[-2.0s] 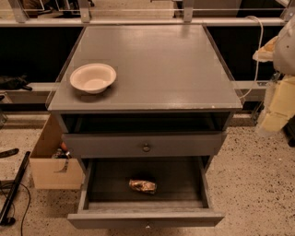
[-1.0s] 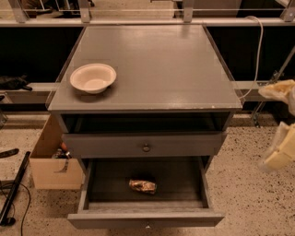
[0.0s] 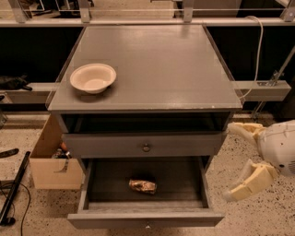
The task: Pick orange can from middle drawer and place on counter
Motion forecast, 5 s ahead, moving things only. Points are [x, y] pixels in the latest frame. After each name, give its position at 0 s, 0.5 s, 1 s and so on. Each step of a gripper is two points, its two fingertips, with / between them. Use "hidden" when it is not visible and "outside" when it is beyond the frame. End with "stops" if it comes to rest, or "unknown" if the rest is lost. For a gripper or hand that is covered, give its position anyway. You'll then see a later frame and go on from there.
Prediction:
robot gripper with yellow fingers: [224, 197]/[228, 126] [212, 201]/[224, 136] [201, 204]/[221, 146] [193, 202]/[217, 150] [188, 200]/[212, 150] [177, 205]/[200, 155] [165, 211]/[187, 164] [154, 210]/[174, 166] [149, 208]/[169, 166] [146, 206]/[165, 166] [143, 204]/[162, 166]

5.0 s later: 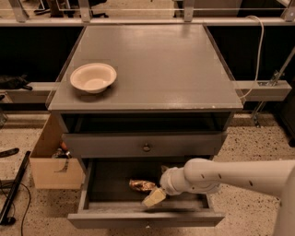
robot gripper with yellow fingers: [143, 204]/[162, 166] [138, 196]/[157, 162] [137, 196]/[157, 163] [137, 199]/[157, 165] [136, 200]/[156, 166] [137, 198]/[154, 169] [138, 190]/[150, 175] [139, 189]/[149, 175] [139, 189]/[148, 176] [140, 193]/[150, 178] [144, 195]/[153, 181]

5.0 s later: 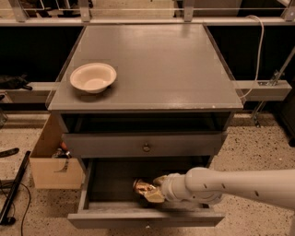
orange can: [147, 189] [152, 184] [156, 178] [160, 171] [164, 161] [165, 132] [165, 114] [163, 104] [160, 94] [167, 75] [172, 67]
robot gripper with yellow fingers: [144, 195]/[153, 181] [148, 190]/[157, 175] [153, 185]/[161, 169] [156, 179]/[164, 162] [159, 171]/[167, 152] [160, 143]/[169, 121] [160, 125]/[169, 103] [157, 114]/[166, 92] [155, 103]/[163, 81] [161, 84]/[169, 63] [166, 75]/[173, 55]

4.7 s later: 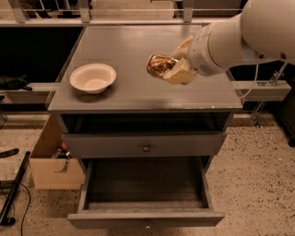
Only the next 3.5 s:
orange can: [169, 69] [174, 66] [178, 63] [181, 66] [183, 69] [182, 75] stops
robot gripper with yellow fingers: [164, 77]/[171, 57] [167, 74]/[174, 53] [171, 71]/[178, 50] [175, 73]/[182, 54] [179, 76]/[185, 58] [177, 82]/[184, 65] stops

